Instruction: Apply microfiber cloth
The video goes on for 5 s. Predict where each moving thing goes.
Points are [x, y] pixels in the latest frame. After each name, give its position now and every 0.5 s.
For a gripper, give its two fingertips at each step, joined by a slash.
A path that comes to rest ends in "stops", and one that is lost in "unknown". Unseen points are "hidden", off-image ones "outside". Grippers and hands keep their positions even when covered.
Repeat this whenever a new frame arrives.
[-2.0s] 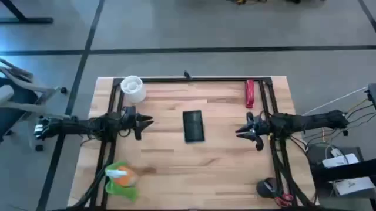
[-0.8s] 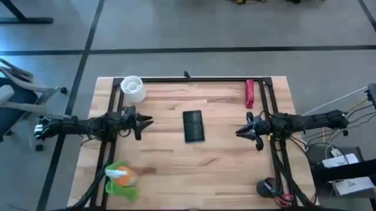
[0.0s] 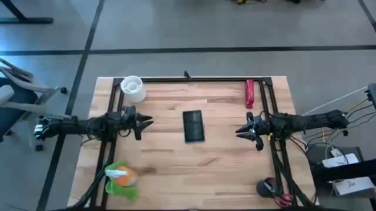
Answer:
tablet with teal case: [193, 126] [193, 126] [193, 126] [193, 126] [193, 126] [193, 126] [189, 129] [181, 134] [178, 136] [174, 138] [173, 138]
left gripper: [153, 117]/[154, 121] [153, 117]/[154, 121] [152, 113]/[154, 117] [162, 114]/[164, 121] [173, 116]/[175, 124] [184, 123]/[185, 134] [185, 128]/[185, 136] [176, 133]/[176, 140] [172, 134]/[172, 142] [168, 135]/[167, 144] [167, 137]/[166, 145]
right gripper: [235, 132]/[236, 135] [234, 129]/[235, 132] [236, 131]/[237, 134] [227, 134]/[228, 138] [218, 137]/[219, 142] [213, 139]/[214, 144] [209, 142]/[209, 146] [200, 143]/[201, 149] [193, 141]/[195, 148] [186, 140]/[189, 147] [182, 138]/[186, 147]

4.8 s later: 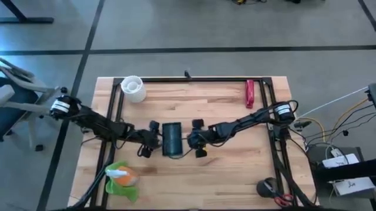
tablet with teal case: [172, 139] [175, 138] [178, 137] [179, 137] [180, 138] [179, 136] [176, 134] [171, 130] [167, 140] [165, 143] [167, 146]
left gripper: [165, 136]/[164, 145] [169, 139]/[169, 146] [172, 141]/[172, 145] [173, 140]/[173, 143] [174, 139]/[174, 141] [175, 138]/[175, 140] [174, 135]/[174, 138] [169, 129]/[169, 132] [163, 136]/[163, 138] [162, 140]/[161, 143] [158, 142]/[156, 148]
right gripper: [182, 138]/[186, 147] [183, 138]/[186, 148] [184, 139]/[185, 149] [183, 140]/[184, 150] [183, 142]/[183, 152] [180, 141]/[180, 151] [177, 142]/[177, 153] [174, 149]/[174, 158] [177, 142]/[175, 150] [172, 144]/[171, 149] [174, 146]/[174, 149]

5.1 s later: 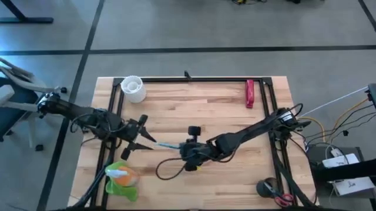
tablet with teal case: [169, 146] [187, 138] [184, 138] [186, 146] [189, 154] [190, 156] [190, 158] [191, 159] [197, 156] [202, 153] [201, 150]
orange spray bottle: [123, 176] [123, 176] [123, 176] [123, 175] [123, 175] [123, 176] [123, 176] [123, 175] [142, 162] [161, 150] [165, 148]
left gripper: [157, 142]/[154, 149] [141, 163]/[136, 170] [122, 170]/[115, 184] [124, 167]/[121, 175] [123, 172]/[120, 183] [123, 168]/[121, 179] [124, 170]/[121, 178] [125, 171]/[121, 176] [143, 157]/[140, 162] [161, 144]/[159, 150] [164, 139]/[162, 147]
right gripper: [177, 147]/[176, 149] [192, 138]/[190, 141] [190, 139]/[189, 142] [193, 147]/[192, 150] [196, 155]/[195, 158] [197, 157]/[196, 159] [197, 159]/[196, 161] [198, 160]/[197, 163] [204, 156]/[203, 159] [208, 154]/[207, 157] [207, 151]/[206, 154]

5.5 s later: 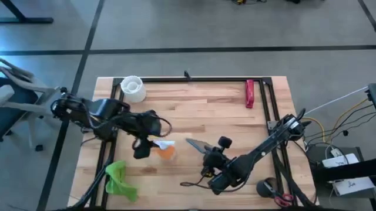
tablet with teal case: [199, 147] [189, 147] [184, 144] [184, 143] [189, 147] [195, 155] [194, 152] [189, 143] [193, 137] [204, 134] [206, 129]
orange spray bottle: [165, 149] [166, 149] [166, 149] [167, 149] [171, 153] [178, 160] [184, 165] [186, 163] [182, 157] stops
left gripper: [162, 137]/[159, 147] [160, 142]/[157, 151] [160, 147]/[158, 159] [159, 140]/[158, 150] [162, 146]/[161, 153] [169, 159]/[169, 164] [174, 170]/[173, 175] [173, 176]/[172, 181] [169, 167]/[168, 173] [170, 152]/[167, 162] [176, 145]/[169, 160]
right gripper: [205, 147]/[203, 149] [195, 149]/[193, 152] [188, 147]/[187, 149] [190, 147]/[188, 149] [194, 150]/[192, 153] [198, 156]/[196, 158] [197, 154]/[196, 156] [195, 147]/[193, 149] [199, 141]/[197, 143] [211, 138]/[209, 141] [213, 133]/[211, 136]

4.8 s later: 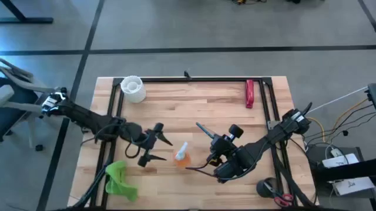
tablet with teal case: [206, 131] [207, 126] [207, 121] [209, 123] [208, 127] [203, 130] [201, 126] [201, 120] [202, 118] [206, 129] [210, 139]
orange spray bottle: [182, 156] [183, 157] [183, 158] [183, 158] [183, 158] [183, 157] [185, 156] [187, 155] [188, 154] [190, 156] [191, 157]
left gripper: [173, 145]/[167, 160] [179, 144]/[173, 160] [186, 142]/[179, 161] [186, 142]/[178, 160] [186, 142]/[177, 159] [185, 143]/[177, 158] [185, 144]/[179, 157] [186, 145]/[180, 155] [186, 147]/[181, 154] [185, 150]/[180, 158] [185, 153]/[180, 161]
right gripper: [213, 136]/[211, 138] [213, 129]/[211, 132] [213, 123]/[211, 125] [214, 125]/[213, 128] [210, 128]/[209, 131] [203, 130]/[202, 133] [201, 127]/[200, 129] [201, 121]/[200, 124] [202, 119]/[201, 122] [206, 130]/[205, 132] [210, 140]/[209, 142]

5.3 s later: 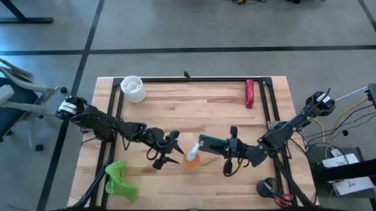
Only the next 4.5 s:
tablet with teal case: [213, 145] [214, 136] [214, 129] [213, 127] [212, 120] stops
left gripper: [184, 154]/[180, 164] [186, 148]/[180, 161] [189, 142]/[181, 159] [193, 142]/[185, 161] [201, 146]/[193, 164] [202, 147]/[193, 165] [202, 147]/[193, 165] [200, 147]/[193, 162] [198, 148]/[192, 160] [201, 148]/[194, 164]
right gripper: [212, 146]/[211, 148] [214, 137]/[213, 139] [215, 130]/[214, 133] [214, 129]/[213, 131] [214, 122]/[213, 124] stops

